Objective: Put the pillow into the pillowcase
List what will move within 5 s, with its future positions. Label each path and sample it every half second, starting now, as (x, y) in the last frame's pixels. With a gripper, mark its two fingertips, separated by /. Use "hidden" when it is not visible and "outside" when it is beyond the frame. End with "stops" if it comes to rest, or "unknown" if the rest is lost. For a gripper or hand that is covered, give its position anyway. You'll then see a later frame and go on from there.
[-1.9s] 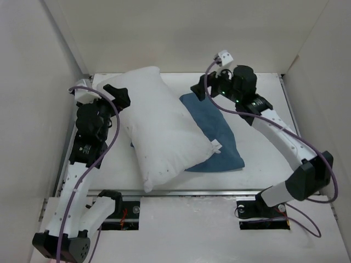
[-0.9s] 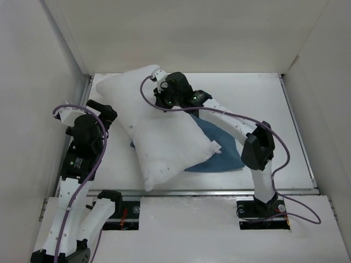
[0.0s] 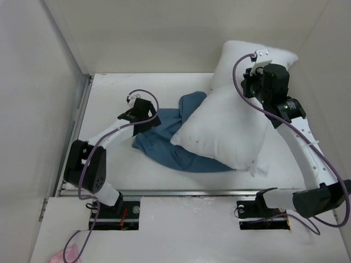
white pillow: (241, 110) (243, 118) (245, 116) (238, 124) (237, 130) (237, 130) (243, 123) (254, 109) (258, 101) (262, 100) (259, 106)
blue pillowcase: (189, 137) (185, 135) (162, 132) (145, 132) (143, 132) (143, 132) (144, 132) (144, 132) (143, 132) (143, 132) (144, 129)
robot's left gripper: (138, 130)/(156, 123) (146, 127)/(147, 127) (104, 119)/(104, 118) (88, 123)/(100, 109) (133, 107)/(153, 101) (135, 102)/(155, 96) (131, 104)/(151, 97) (154, 104)/(173, 101) (172, 112)/(190, 112) (180, 119)/(184, 120) (176, 107)/(177, 107)
robot's right gripper: (242, 81)/(242, 81) (249, 91)/(249, 91) (258, 84)/(258, 84) (247, 80)/(266, 85) (194, 117)/(206, 101) (191, 139)/(204, 125) (195, 131)/(195, 131) (227, 88)/(227, 88) (234, 77)/(234, 77) (238, 76)/(238, 76) (231, 91)/(231, 91)

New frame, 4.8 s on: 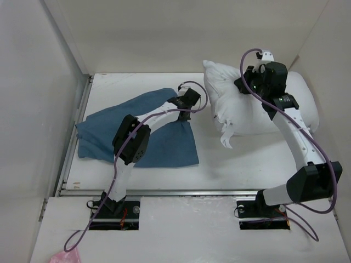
white pillow: (261, 101) (256, 113) (244, 115) (242, 108) (244, 99) (242, 103) (240, 107) (242, 112) (244, 117) (246, 117) (253, 115)
blue pillowcase: (143, 131) (146, 127) (144, 130) (144, 133) (144, 136) (144, 136) (145, 136) (142, 138) (138, 139) stops
robot's left gripper: (180, 118)/(181, 118) (168, 93)/(169, 93) (169, 104)/(171, 104) (176, 113)/(177, 113) (175, 116)/(177, 116) (173, 113)/(174, 113) (169, 106)/(170, 106) (165, 110)/(166, 109) (137, 147)/(153, 141) (147, 140)/(167, 133) (146, 134)/(166, 129)
robot's right gripper: (236, 81)/(236, 81) (222, 103)/(222, 103) (201, 122)/(201, 122) (198, 91)/(198, 91) (195, 90)/(195, 90) (211, 77)/(211, 77) (197, 98)/(197, 98) (195, 120)/(195, 120) (205, 121)/(205, 121) (206, 120)/(206, 120) (212, 119)/(212, 119)

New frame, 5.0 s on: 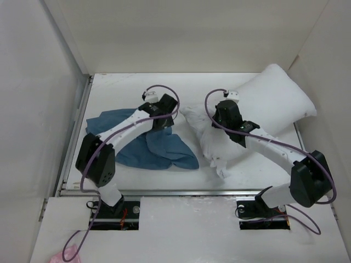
white pillow: (253, 115) (256, 115) (257, 116) (258, 116) (259, 117) (261, 117) (262, 118) (259, 120) (247, 124) stops
blue pillowcase: (138, 139) (138, 140) (140, 139) (142, 136) (143, 134) (144, 133) (144, 133) (143, 133) (140, 133) stops
robot's left gripper: (145, 131)/(165, 125) (145, 115)/(164, 113) (156, 111)/(158, 111) (164, 71)/(182, 69) (159, 100)/(178, 100) (174, 127)/(193, 129) (172, 136)/(185, 138) (175, 134)/(176, 134) (167, 132)/(170, 131) (159, 138)/(160, 138) (162, 123)/(163, 123)
robot's right gripper: (214, 118)/(214, 118) (217, 118)/(217, 118) (218, 117)/(218, 117) (225, 120)/(225, 120) (228, 119)/(228, 119) (228, 119)/(228, 119) (229, 120)/(229, 120) (225, 120)/(225, 120) (204, 126)/(204, 126) (208, 126)/(208, 126) (205, 128)/(205, 128)

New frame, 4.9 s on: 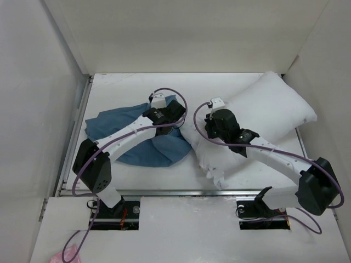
white pillow: (248, 123) (247, 123) (240, 122) (238, 108) (237, 107) (241, 108) (240, 110) stops
blue pillowcase: (139, 133) (139, 133) (138, 133) (141, 130) (142, 130) (142, 133) (142, 139) stops
robot's left gripper: (158, 129)/(160, 128) (170, 118)/(171, 118) (170, 120)/(172, 120) (173, 129)/(174, 129) (175, 124)/(177, 124) (179, 118)/(186, 117) (160, 113)/(180, 110) (147, 109)/(162, 104) (153, 114)/(163, 111) (160, 110)/(161, 110) (163, 103)/(164, 102)
robot's right gripper: (205, 127)/(205, 127) (202, 125)/(202, 125) (188, 119)/(188, 119) (193, 87)/(193, 87) (190, 94)/(190, 94) (192, 101)/(192, 101) (188, 112)/(189, 112) (188, 114)/(192, 113) (189, 113)/(194, 113) (188, 111)/(202, 105) (181, 111)/(181, 111)

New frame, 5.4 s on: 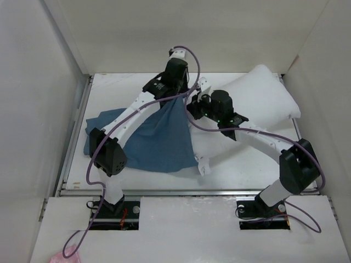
white pillow: (241, 112) (245, 108) (253, 108) (252, 109) (245, 110) (238, 108) (238, 107) (239, 107) (239, 105) stops
blue pillowcase: (145, 138) (149, 125) (158, 123) (161, 130) (157, 129) (154, 119) (153, 116) (152, 114) (152, 109) stops
robot's left gripper: (184, 84)/(185, 84) (200, 99)/(201, 99) (207, 99)/(208, 99) (190, 85)/(192, 85) (196, 78)/(198, 78) (216, 86)/(217, 86) (196, 88)/(218, 90) (163, 118)/(184, 116) (159, 135)/(178, 131) (156, 133)/(170, 130) (161, 127)/(175, 125)
robot's right gripper: (185, 107)/(185, 107) (196, 91)/(196, 91) (205, 91)/(221, 89) (206, 110)/(222, 106) (209, 101)/(209, 101) (195, 99)/(195, 99) (197, 96)/(204, 96) (213, 108)/(224, 106) (190, 127)/(193, 124) (194, 117)/(194, 117) (194, 118)/(194, 118)

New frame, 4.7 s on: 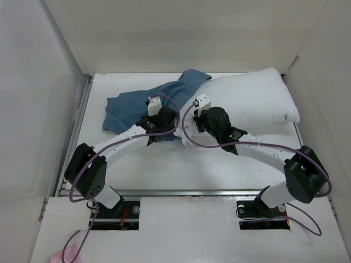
white pillow: (240, 104) (240, 104) (240, 104) (240, 95) (232, 93) (231, 100) (231, 100) (230, 100) (228, 100) (232, 94) (230, 95)
blue pillowcase: (152, 107) (152, 107) (152, 107) (146, 107) (141, 116) (141, 110) (141, 110) (141, 110) (140, 105) (142, 102) (143, 103)
robot's left gripper: (154, 130)/(168, 127) (162, 127)/(176, 125) (166, 123)/(168, 123) (185, 117)/(186, 117) (187, 112)/(188, 112) (185, 113)/(201, 112) (160, 126)/(177, 122) (160, 129)/(165, 128) (161, 125)/(163, 124) (188, 111)/(189, 111) (162, 132)/(176, 128)
robot's right gripper: (194, 117)/(194, 117) (194, 118)/(194, 118) (195, 117)/(195, 117) (190, 95)/(190, 95) (183, 101)/(183, 101) (184, 116)/(193, 115) (190, 119)/(202, 111) (177, 123)/(187, 110) (176, 106)/(176, 106) (186, 81)/(186, 81) (186, 84)/(186, 84)

